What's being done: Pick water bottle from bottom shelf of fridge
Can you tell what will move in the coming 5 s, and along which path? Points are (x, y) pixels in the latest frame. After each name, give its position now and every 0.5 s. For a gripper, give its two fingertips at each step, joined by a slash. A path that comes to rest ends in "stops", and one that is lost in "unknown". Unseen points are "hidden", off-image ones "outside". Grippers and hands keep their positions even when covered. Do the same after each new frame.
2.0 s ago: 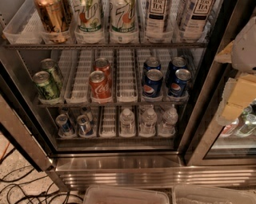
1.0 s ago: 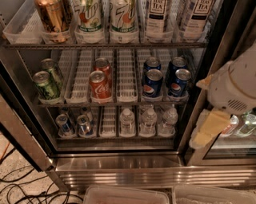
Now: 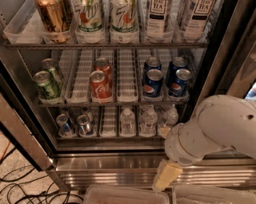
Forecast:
robot gripper: (159, 130)/(156, 190) (157, 131)/(153, 189) (150, 138)/(144, 194) (144, 144)/(131, 195) (141, 143)/(121, 188) (142, 135)/(115, 176) (140, 133)/(108, 170) (134, 130)/(97, 165) (133, 129)/(94, 160) (136, 131)/(97, 158) (144, 132)/(104, 154)

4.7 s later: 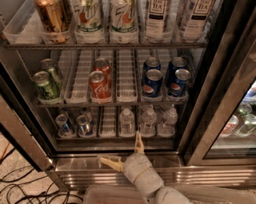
robot gripper: (138, 131)/(98, 158) (146, 132)/(107, 154) (149, 131)/(111, 153) (145, 131)/(114, 150) (136, 133)/(121, 141) (138, 131)/(119, 142) (138, 128)/(118, 141) (138, 124)/(116, 137) (136, 120)/(114, 133) (133, 116)/(112, 127) (132, 114)/(112, 122)

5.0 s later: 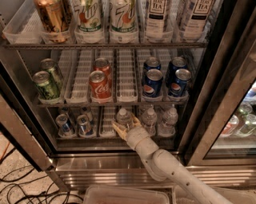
clear plastic water bottle: (125, 121) (126, 121) (126, 120) (125, 121) (122, 125) (125, 123) (131, 115) (130, 115) (130, 118) stops
robot gripper: (132, 114)/(112, 122) (131, 114)/(114, 120) (131, 113)/(115, 120) (130, 113)/(114, 122) (125, 115)/(111, 129) (128, 112)/(115, 128) (131, 104)/(120, 117) (130, 103)/(120, 118) (130, 106)/(119, 122) stops

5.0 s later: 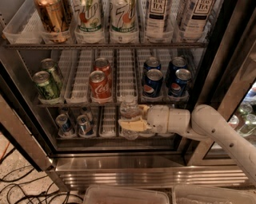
clear plastic water bottle: (130, 118) (128, 119) (127, 120) (124, 121) (124, 122) (122, 124) (119, 129) (119, 130) (119, 130) (118, 127) (117, 125)
robot gripper: (129, 106)/(119, 122) (127, 107)/(116, 123) (126, 108)/(116, 124) (123, 109)/(113, 126) (123, 110)/(113, 127) (122, 112)/(112, 129) (119, 116)/(109, 136) (119, 117)/(109, 136) (119, 118)/(109, 136) (118, 114)/(107, 133) (116, 110)/(105, 130)

